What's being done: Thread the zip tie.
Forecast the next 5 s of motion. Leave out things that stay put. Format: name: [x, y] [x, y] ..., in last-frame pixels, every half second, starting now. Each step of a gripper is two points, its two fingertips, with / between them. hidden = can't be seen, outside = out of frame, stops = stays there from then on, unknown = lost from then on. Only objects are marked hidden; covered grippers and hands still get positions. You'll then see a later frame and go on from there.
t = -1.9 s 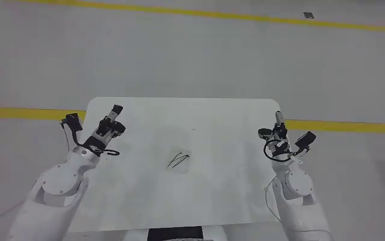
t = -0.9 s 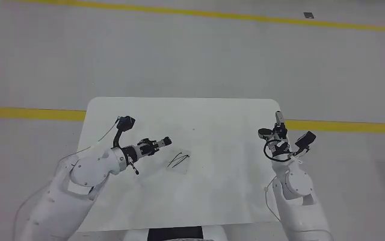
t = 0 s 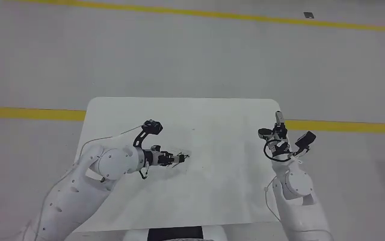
left gripper: [184, 158]/[172, 159] [184, 159]/[172, 159] [186, 160]/[174, 160] [187, 163]/[177, 161] [189, 165]/[179, 162] [191, 168]/[181, 164] [189, 169]/[180, 164] [188, 171]/[179, 165] [189, 167]/[180, 164] [185, 167]/[178, 163] [181, 166]/[176, 162]

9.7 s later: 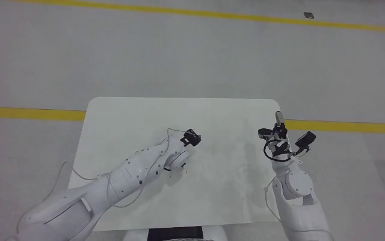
black zip tie: hidden hidden [177, 159] [171, 158] [166, 155] [164, 152] [168, 152] [171, 154] [170, 157] [165, 156] [159, 152]
left gripper: [183, 163]/[182, 162] [181, 161]/[180, 160] [179, 158]/[177, 157] [173, 157]/[171, 156] [167, 155]/[166, 154] [166, 151]/[164, 150] [171, 150]/[170, 149] [175, 152]/[175, 151] [175, 157]/[175, 155] [170, 155]/[170, 153] [166, 151]/[165, 149]

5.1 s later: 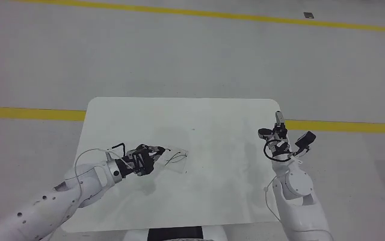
right gripper: [278, 111]/[259, 133] [276, 111]/[257, 133] [221, 127]/[222, 146] [207, 131]/[208, 153] [193, 136]/[194, 159] [181, 141]/[182, 164] [176, 141]/[179, 163] [172, 144]/[174, 161] [169, 148]/[171, 158] [169, 148]/[170, 156] [169, 149]/[169, 153]

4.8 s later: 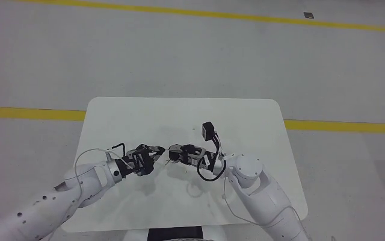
black zip tie: [159, 151] [159, 151] [159, 149] [165, 147] [171, 145] [175, 143] [179, 141] [183, 139] [184, 140] [186, 140] [188, 139]
left gripper: [165, 150]/[165, 148] [165, 150]/[165, 148] [165, 150]/[165, 148] [164, 154]/[158, 139] [163, 158]/[151, 130] [162, 156]/[147, 128] [161, 151]/[144, 129] [160, 147]/[141, 129] [160, 141]/[143, 129] [161, 136]/[147, 131] [160, 136]/[148, 138]
right gripper: [169, 148]/[170, 154] [168, 150]/[169, 151] [168, 151]/[169, 152] [172, 149]/[173, 150] [176, 147]/[177, 149] [180, 146]/[181, 148] [184, 145]/[185, 146] [188, 143]/[189, 145] [190, 144]/[191, 146] [193, 145]/[193, 147] [195, 144]/[195, 146]

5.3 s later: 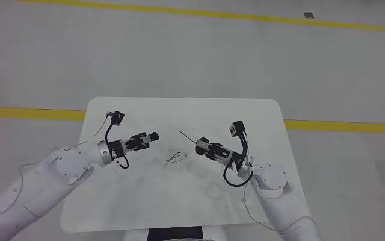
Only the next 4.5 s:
black zip tie: [189, 138] [185, 147] [183, 152] [174, 165] [169, 170] [163, 171] [161, 168] [158, 169] stops
left gripper: [158, 136]/[147, 138] [155, 144]/[152, 156] [153, 148]/[151, 159] [150, 155]/[153, 167] [152, 158]/[156, 169] [156, 158]/[160, 171] [158, 158]/[161, 171] [159, 161]/[162, 172] stops
right gripper: [196, 143]/[196, 145] [194, 151]/[194, 153] [192, 155]/[192, 157] [185, 166]/[185, 168] [180, 171]/[180, 172] [173, 171]/[174, 172] [171, 169]/[171, 171] [168, 169]/[168, 171] [167, 167]/[167, 169] [168, 165]/[168, 167]

